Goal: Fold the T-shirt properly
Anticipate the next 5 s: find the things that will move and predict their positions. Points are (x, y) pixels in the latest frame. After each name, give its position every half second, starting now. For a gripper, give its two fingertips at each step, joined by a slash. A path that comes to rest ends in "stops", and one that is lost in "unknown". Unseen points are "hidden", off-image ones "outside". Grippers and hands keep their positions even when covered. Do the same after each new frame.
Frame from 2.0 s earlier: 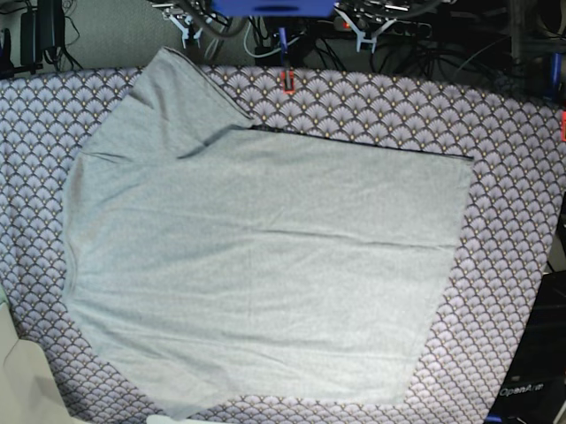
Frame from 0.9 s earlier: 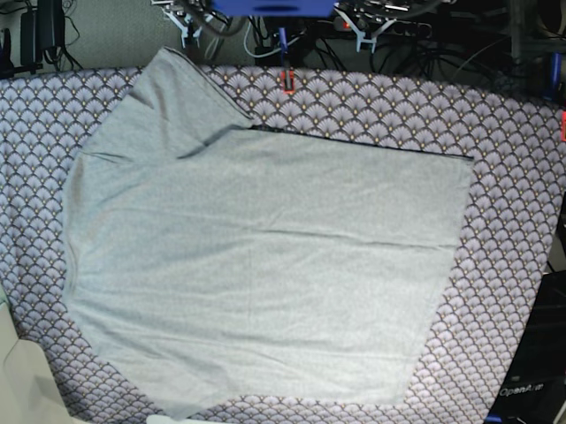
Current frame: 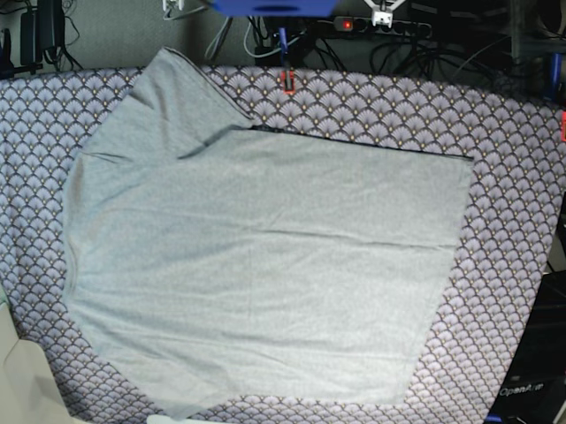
robot's left gripper: (371, 2)/(371, 2) outside outside (476, 34)/(476, 34) (486, 130)/(485, 130) (480, 163)/(461, 168) (476, 156)/(451, 160) (486, 172)/(461, 176) (486, 171)/(462, 175) (482, 162)/(460, 168) (473, 170)/(450, 176)
robot's right gripper: outside outside outside (83, 18)/(81, 18) (133, 107)/(131, 107) (119, 133)/(106, 135) (143, 107)/(118, 108) (147, 105)/(122, 106) (141, 114)/(140, 114) stops

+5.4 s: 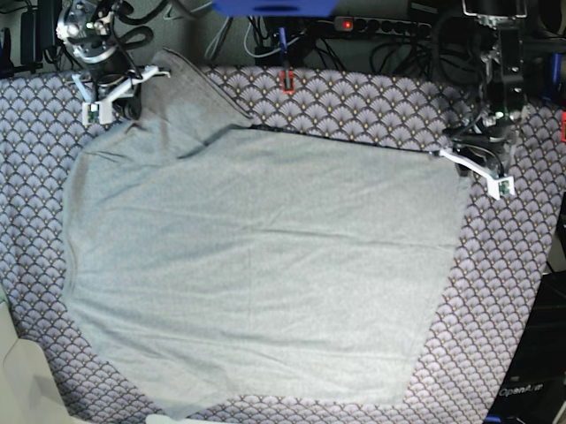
grey T-shirt: (249, 251) (249, 251) (249, 252) (248, 263) (244, 296) (245, 307) (247, 310) (248, 311) stops
robot's left gripper: (460, 169)/(451, 171) (446, 164)/(445, 165) (466, 179)/(464, 180) (472, 212)/(471, 213) (465, 248)/(463, 249) (440, 284)/(438, 285) (449, 314)/(447, 315) (449, 330)/(447, 330) stops
robot's right gripper: (141, 113)/(140, 113) (141, 114)/(140, 114) (129, 128)/(127, 128) (118, 166)/(117, 166) (88, 237)/(87, 237) (86, 281)/(85, 281) (106, 296)/(104, 296) (110, 306)/(109, 306) (120, 308)/(119, 308) (115, 325)/(114, 325) (117, 322)/(116, 322)

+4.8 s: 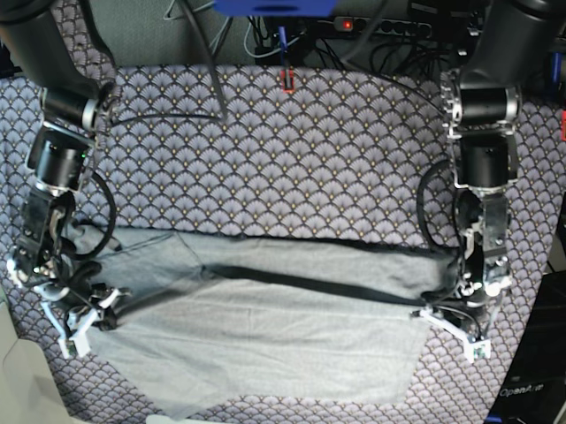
robot's left gripper: (449, 328)/(447, 328) (453, 326)/(436, 330) (457, 307)/(432, 312) (449, 252)/(424, 255) (474, 246)/(450, 251) (473, 234)/(449, 240) (468, 244)/(445, 251) (469, 262)/(446, 269) (451, 270)/(427, 274) (454, 267)/(430, 272) (461, 253)/(438, 260)
robot's right gripper: (115, 325)/(113, 325) (125, 314)/(113, 316) (111, 295)/(92, 298) (96, 247)/(68, 253) (95, 246)/(67, 249) (99, 238)/(71, 241) (101, 234)/(73, 237) (102, 231)/(74, 234) (102, 231)/(74, 234) (102, 232)/(74, 235) (103, 226)/(75, 229)

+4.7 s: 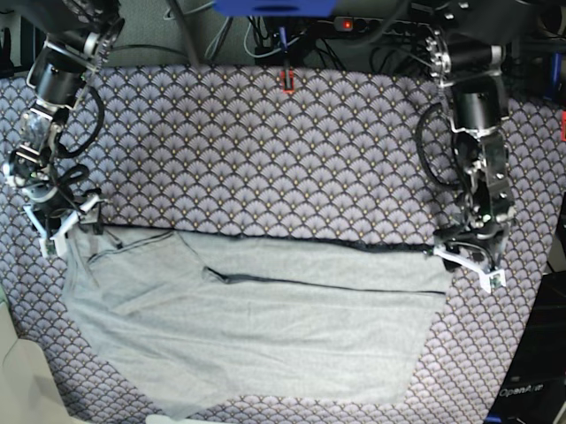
grey T-shirt: (249, 314) (249, 314) (249, 314) (249, 311) (250, 305) (253, 276) (255, 243) (257, 217) (257, 204) stops
robot's left gripper: (469, 262)/(446, 270) (462, 254)/(440, 262) (452, 257)/(445, 260) (449, 257)/(447, 257) (459, 261)/(457, 262) (471, 218)/(469, 218) (484, 178)/(481, 179) (487, 142)/(485, 142) (483, 119)/(481, 119) (485, 129)/(482, 129) (492, 135)/(473, 135)
robot's right gripper: (102, 232)/(74, 235) (103, 227)/(75, 230) (103, 227)/(76, 230) (91, 228)/(88, 229) (82, 214)/(80, 214) (82, 179)/(79, 179) (62, 155)/(59, 156) (57, 118)/(54, 118) (63, 102)/(60, 102) (63, 103)/(60, 104) (64, 102)/(55, 102)

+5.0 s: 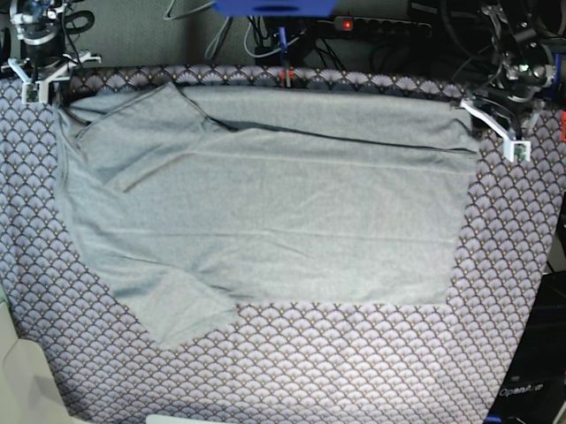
robot's left gripper: (493, 135)/(474, 135) (496, 143)/(476, 142) (513, 147)/(493, 147) (536, 203)/(513, 206) (507, 293)/(472, 298) (460, 305)/(427, 305) (461, 305)/(428, 306) (457, 297)/(425, 303) (453, 297)/(422, 305) (452, 296)/(421, 304) (434, 289)/(421, 292)
robot's right gripper: (64, 101)/(55, 102) (67, 102)/(48, 103) (38, 100)/(6, 98) (13, 187)/outside (74, 279)/(41, 279) (106, 279)/(78, 278) (113, 263)/(97, 262) (108, 263)/(105, 263) stops

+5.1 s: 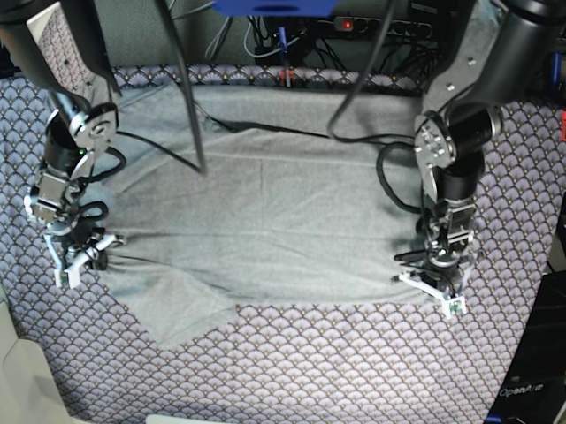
grey T-shirt: (257, 202) (259, 196) (259, 178) (254, 157) (249, 146) (248, 144) stops
robot's left gripper: (428, 292)/(427, 292) (444, 300)/(443, 300) (465, 264)/(464, 264) (457, 204)/(456, 204) (484, 192)/(482, 192) (488, 182)/(486, 182) (478, 162)/(477, 162) (483, 145)/(455, 142) (508, 136)/(481, 134) (538, 139)/(512, 141) (532, 129)/(507, 131)
robot's right gripper: (107, 262)/(105, 262) (91, 255)/(88, 255) (60, 236)/(57, 236) (52, 167)/(49, 167) (70, 142)/(66, 142) (73, 130)/(69, 130) (73, 127)/(69, 127) (68, 123)/(59, 123) (64, 121)/(54, 121) (28, 138)/(19, 137) (98, 195)/(73, 199)

